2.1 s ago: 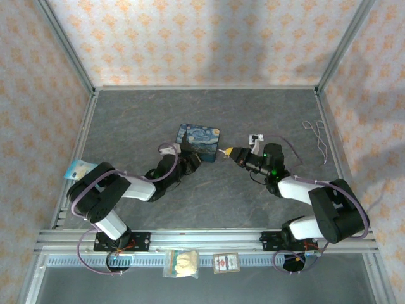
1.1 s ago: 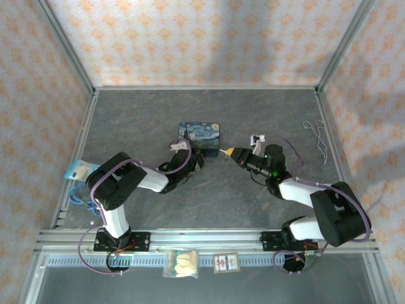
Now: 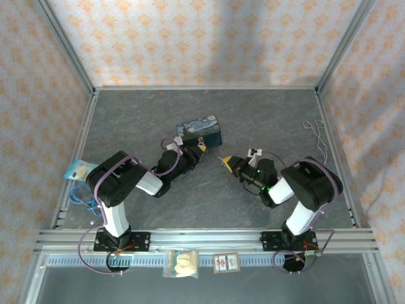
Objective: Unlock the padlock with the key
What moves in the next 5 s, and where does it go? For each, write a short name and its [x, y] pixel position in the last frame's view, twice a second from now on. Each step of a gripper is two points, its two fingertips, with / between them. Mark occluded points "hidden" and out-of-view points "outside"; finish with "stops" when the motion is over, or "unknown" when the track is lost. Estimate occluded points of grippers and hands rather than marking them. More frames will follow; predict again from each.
blue Starry Night tin box: [199, 134] [201, 136] [202, 136] [202, 136] [201, 136] [200, 135] [199, 135] [199, 137] [199, 138] [197, 140] [196, 142]
small black padlock: [202, 145] [203, 146] [203, 146] [203, 146] [203, 146] [202, 145] [201, 145] [201, 146] [201, 148] [199, 154] [199, 158]
silver key on a ring: [223, 161] [215, 155] [215, 155] [214, 155] [213, 154] [211, 152] [209, 151] [209, 151] [209, 151] [208, 157] [207, 161]
robot's left gripper: [204, 148]/[204, 148] [204, 148]/[204, 147] [205, 148]/[205, 148] [205, 148]/[205, 148] [205, 148]/[205, 148] [205, 147]/[205, 147] [204, 148]/[204, 148] [203, 148]/[203, 148] [206, 150]/[206, 150] [205, 154]/[205, 154] [201, 160]/[201, 160]
robot's right gripper: [225, 159]/[225, 159] [218, 154]/[218, 154] [217, 154]/[217, 154] [216, 154]/[216, 154] [216, 153]/[216, 153] [215, 152]/[215, 152] [210, 150]/[210, 150] [210, 148]/[210, 148] [212, 150]/[212, 150] [212, 153]/[212, 154] [223, 129]/[226, 134]

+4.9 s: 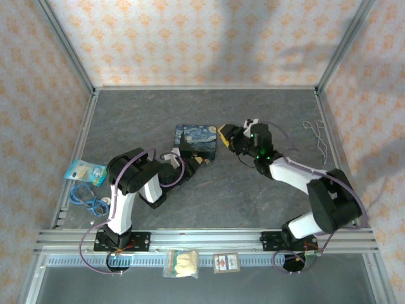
robot's left gripper: [200, 160]/[200, 160] [196, 161]/[199, 157] [169, 152]/[174, 145] [154, 148]/[160, 139] [157, 148]/[163, 139] [155, 146]/[161, 138] [154, 147]/[160, 139] stops
robot's right gripper: [219, 130]/[222, 136] [219, 142]/[227, 145] [200, 158]/[209, 155] [199, 167]/[207, 163] [197, 168]/[202, 164] [197, 170]/[203, 165] [199, 163]/[200, 162] [199, 163]/[199, 162] [197, 161]/[205, 157] stops

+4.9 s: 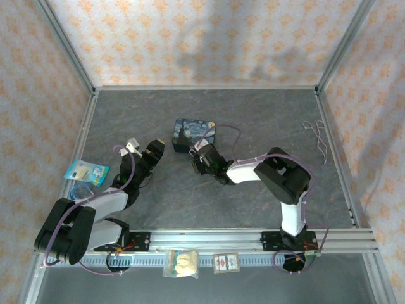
blue Starry Night tin box: [194, 137] [193, 134] [191, 131] [189, 128] [188, 127] [187, 127] [187, 127] [186, 127] [185, 127] [182, 128] [180, 130]
small black padlock: [194, 156] [192, 154] [188, 150] [185, 146] [184, 145] [184, 145] [183, 145] [183, 144] [183, 144] [181, 145] [176, 147]
robot's left gripper: [155, 150]/[161, 141] [154, 149]/[160, 140] [163, 136]/[168, 129] [164, 142]/[168, 137] [174, 144]/[176, 140] [176, 142]/[178, 138] [176, 141]/[179, 136] [174, 146]/[177, 141] [180, 140]/[180, 140] [176, 142]/[176, 142] [174, 142]/[174, 142]
robot's right gripper: [195, 161]/[204, 157] [194, 158]/[197, 156] [192, 154]/[194, 153] [188, 149]/[188, 149] [187, 150]/[187, 150] [187, 150]/[187, 150] [187, 149]/[187, 149] [186, 150]/[186, 150] [186, 151]/[186, 151] [191, 154]/[197, 151] [190, 123]/[205, 127]

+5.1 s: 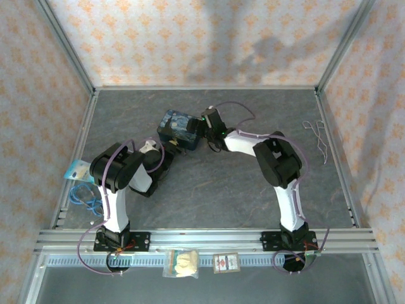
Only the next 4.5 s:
small black padlock: [175, 147] [170, 148] [168, 146] [168, 145] [169, 152] [172, 169] [178, 176] stops
silver key on a ring: [184, 152] [181, 155] [178, 152] [176, 150] [174, 158] [174, 178] [176, 185] stops
robot's left gripper: [174, 143]/[174, 143] [167, 144]/[167, 144] [162, 143]/[162, 143] [161, 139]/[161, 139] [165, 142]/[165, 142] [174, 168]/[174, 168] [171, 165]/[183, 162] [129, 137]/[149, 128] [108, 144]/[130, 134] [107, 147]/[129, 139]
robot's right gripper: [191, 125]/[205, 130] [192, 127]/[204, 133] [195, 124]/[206, 130] [198, 123]/[209, 129] [202, 117]/[222, 121] [223, 131]/[245, 133] [248, 129]/[270, 134] [275, 136]/[296, 143] [280, 137]/[301, 145] [282, 138]/[302, 147]

